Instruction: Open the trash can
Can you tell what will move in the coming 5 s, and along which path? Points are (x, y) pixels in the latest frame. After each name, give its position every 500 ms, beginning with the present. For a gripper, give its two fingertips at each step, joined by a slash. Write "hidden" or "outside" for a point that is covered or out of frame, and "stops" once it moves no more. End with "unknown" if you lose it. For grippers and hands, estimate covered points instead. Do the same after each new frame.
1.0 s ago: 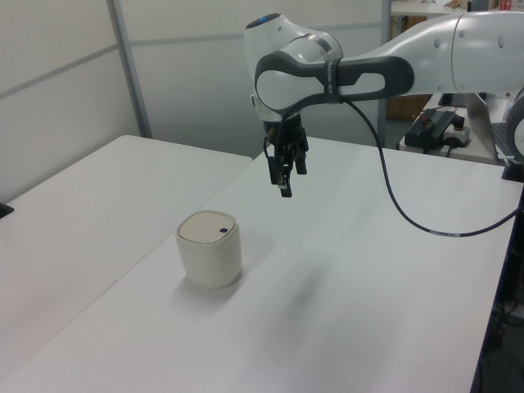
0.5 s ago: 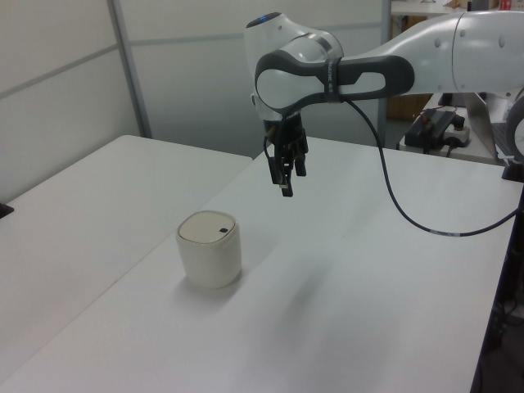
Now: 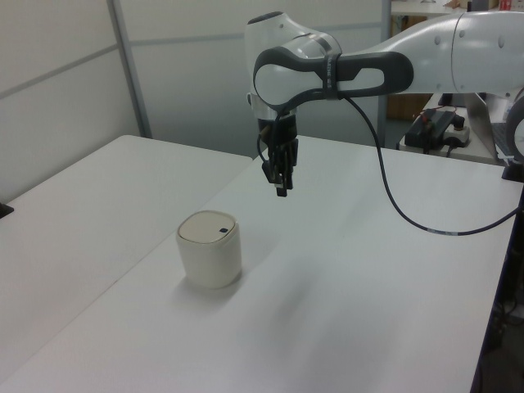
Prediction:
cream trash can lid: (206, 227) (206, 227) (204, 228) (200, 223) (186, 205) stops
robot gripper: (282, 195)/(288, 188) (238, 201)/(241, 198) (223, 227)/(225, 224) (226, 221)/(228, 218) (254, 187)/(258, 182) (276, 184)/(286, 172) (279, 187)/(292, 167) (282, 186)/(297, 165) (287, 187)/(302, 166) stops

